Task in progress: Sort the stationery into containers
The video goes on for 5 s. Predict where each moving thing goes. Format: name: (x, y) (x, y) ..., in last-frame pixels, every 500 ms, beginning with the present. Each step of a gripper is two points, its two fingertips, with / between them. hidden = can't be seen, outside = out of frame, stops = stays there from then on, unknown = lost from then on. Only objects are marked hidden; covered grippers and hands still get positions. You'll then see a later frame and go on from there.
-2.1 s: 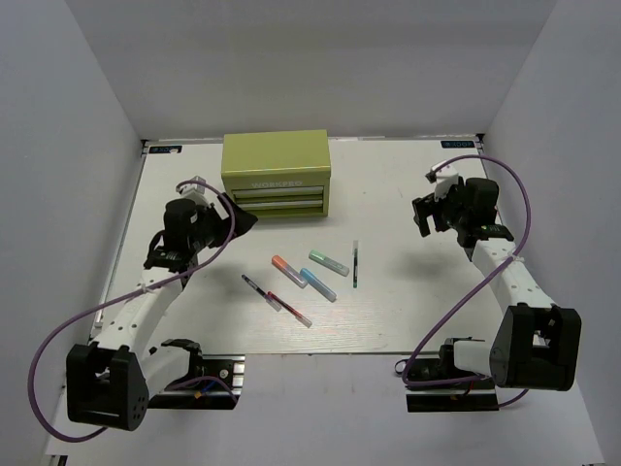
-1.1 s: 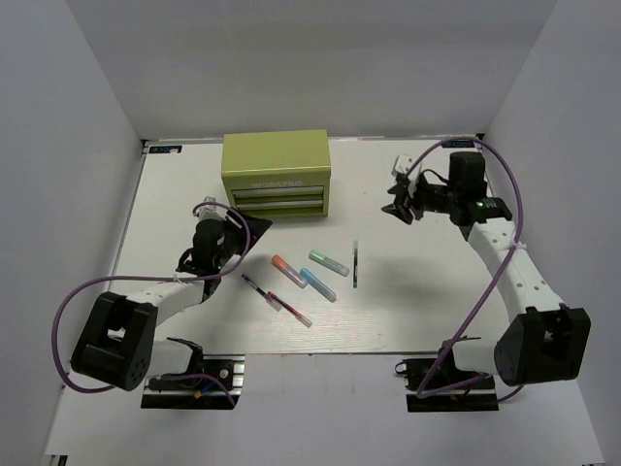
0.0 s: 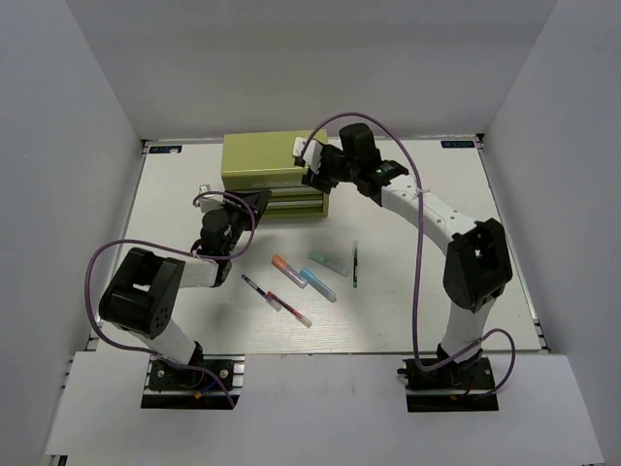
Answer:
orange highlighter: (289, 271) (289, 271) (289, 271) (289, 271) (289, 271) (289, 271) (289, 271) (289, 271) (289, 271) (294, 275) (310, 285)
robot's left gripper: (265, 200)/(269, 191) (267, 204)/(269, 196) (267, 197)/(269, 189) (267, 196)/(269, 188) (269, 192)/(270, 187) (272, 193)/(271, 187) (272, 189)/(272, 187) (273, 196)/(272, 194) (274, 210)/(274, 208) (274, 235)/(276, 227) (271, 246)/(275, 231)

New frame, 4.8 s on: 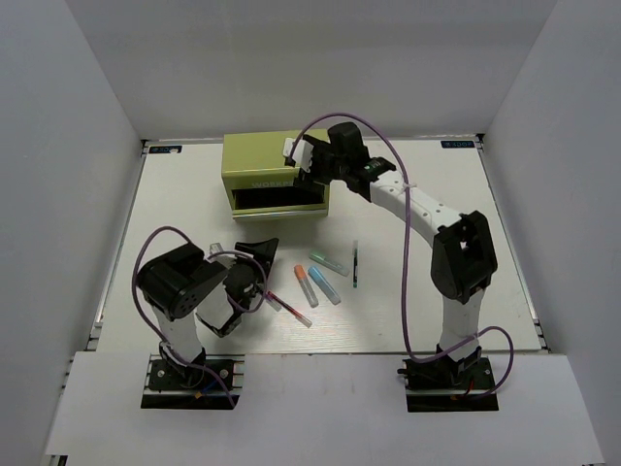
green highlighter: (329, 263) (329, 263) (329, 263) (329, 263) (328, 260) (333, 258) (314, 215) (298, 201) (294, 205) stops
robot's left gripper: (271, 254)/(276, 239) (277, 229)/(285, 217) (266, 242)/(268, 241) (255, 264)/(276, 257) (262, 271)/(284, 265) (271, 273)/(295, 270) (271, 279)/(297, 275) (271, 281)/(297, 276) (277, 282)/(303, 278) (288, 280)/(316, 271) (294, 283)/(318, 271)
robot's right gripper: (302, 181)/(307, 155) (328, 203)/(333, 182) (351, 285)/(352, 264) (339, 273)/(341, 254) (335, 264)/(338, 250) (344, 266)/(345, 259) (322, 210)/(323, 202) (308, 196)/(310, 184) (312, 187)/(313, 182) (357, 201)/(357, 201) (368, 205)/(369, 204)

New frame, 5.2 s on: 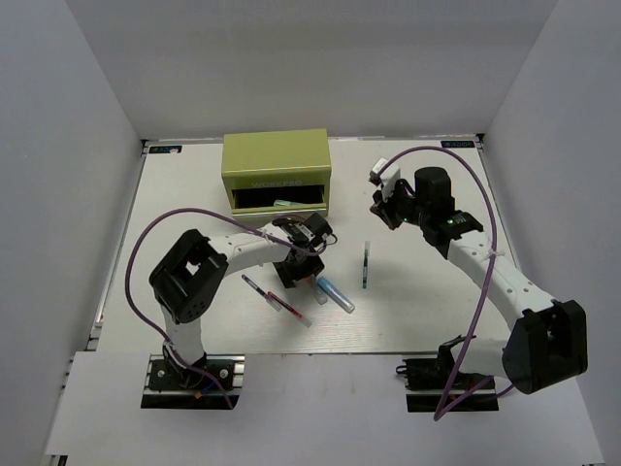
orange highlighter: (313, 284) (310, 287) (313, 263) (305, 212) (286, 186) (281, 185) hidden hidden hidden hidden hidden
blue highlighter: (336, 294) (336, 294) (336, 294) (336, 294) (336, 294) (336, 294) (336, 294) (336, 294) (336, 294) (337, 284) (308, 222)
robot's left gripper: (294, 285)/(313, 275) (297, 287)/(304, 284) (313, 260)/(321, 257) (292, 195)/(297, 189) (273, 183)/(277, 177) (271, 188)/(278, 178) (273, 188)/(288, 171) (249, 235)/(272, 215) (237, 291)/(259, 269) (229, 305)/(252, 282) (239, 308)/(261, 284)
robot's right gripper: (371, 208)/(371, 207) (370, 209)/(373, 205) (368, 220)/(369, 219) (369, 227)/(369, 226) (370, 230)/(371, 229) (367, 238)/(373, 225) (360, 259)/(365, 241) (334, 285)/(339, 271) (326, 296)/(334, 279) (329, 292)/(332, 285) (302, 225)/(303, 216)

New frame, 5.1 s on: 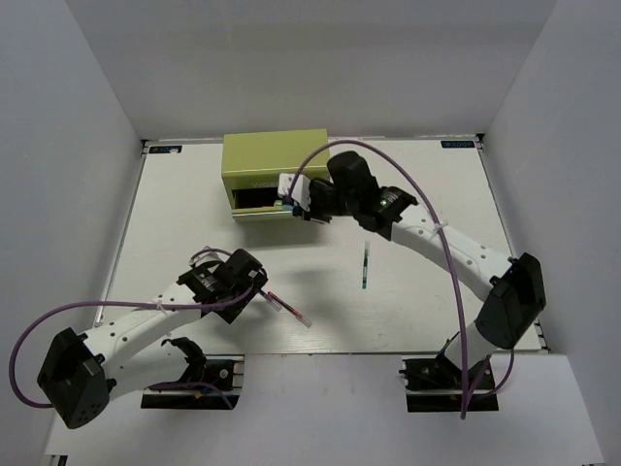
blue highlighter: (305, 214) (288, 206) hidden hidden hidden hidden hidden hidden hidden hidden hidden
robot's left gripper: (240, 308)/(261, 284) (239, 310)/(260, 285) (241, 309)/(261, 285) (244, 307)/(263, 282) (245, 306)/(264, 282) (250, 290)/(267, 267) (259, 269)/(276, 248) (269, 255)/(283, 236) (276, 229)/(282, 216) (280, 217)/(284, 206) (280, 211)/(283, 203)
robot's right gripper: (294, 212)/(295, 203) (275, 203)/(275, 194) (275, 201)/(276, 186) (277, 215)/(277, 215) (283, 217)/(283, 217) (283, 199)/(283, 199) (284, 197)/(284, 197) (320, 199)/(323, 190) (345, 211)/(347, 209) (353, 221)/(355, 218) (355, 220)/(357, 218)

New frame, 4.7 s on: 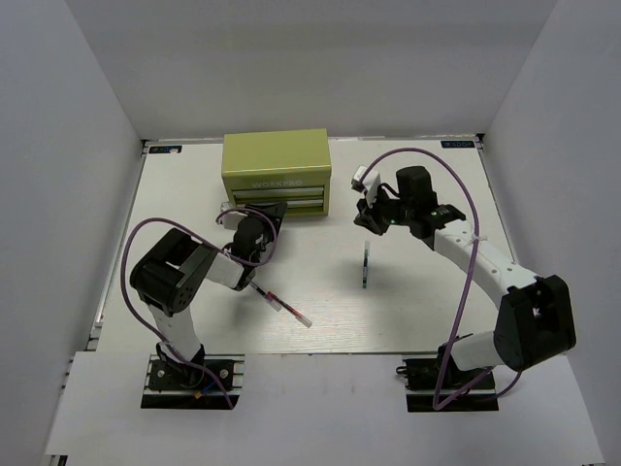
robot's left gripper: (281, 214)/(284, 203) (280, 212)/(282, 204) (280, 206)/(282, 199) (279, 203)/(280, 198) (279, 200)/(280, 197) (279, 205)/(279, 202) (279, 221)/(279, 217) (277, 229)/(279, 215) (286, 236)/(293, 221) (268, 265)/(283, 246) (249, 279)/(268, 257)
robot's right gripper: (354, 221)/(356, 218) (356, 220)/(357, 218) (356, 220)/(358, 217) (358, 221)/(360, 218) (360, 222)/(362, 219) (360, 222)/(362, 218) (357, 226)/(363, 214) (353, 234)/(369, 213) (365, 240)/(369, 238) (364, 263)/(374, 258) (359, 266)/(368, 261)

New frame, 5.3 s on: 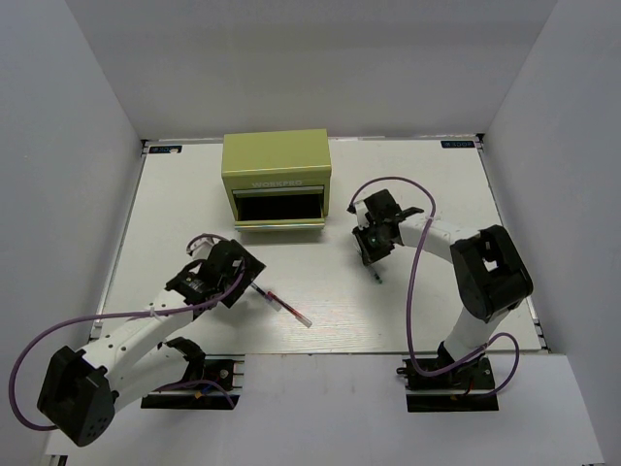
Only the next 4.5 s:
dark green pen: (368, 263) (348, 249) (320, 230) (293, 212) stops
purple pen: (261, 292) (261, 292) (261, 292) (261, 292) (260, 288) (259, 283) (258, 278) (271, 229) (280, 212) (281, 212)
robot's left gripper: (242, 289)/(262, 266) (243, 295)/(262, 269) (249, 300)/(266, 275) (251, 303)/(265, 282) (252, 300)/(264, 285) (255, 296)/(259, 292) (255, 282)/(256, 280) (271, 229)/(272, 227) (277, 213)/(277, 210) (279, 217)/(281, 196)
robot's right gripper: (365, 262)/(367, 261) (362, 251)/(363, 249) (307, 195)/(307, 193) (293, 212)/(292, 200) (310, 237)/(309, 218) (325, 265)/(327, 238) (328, 266)/(331, 237) (331, 270)/(334, 241) (336, 273)/(339, 244) (337, 272)/(340, 244)

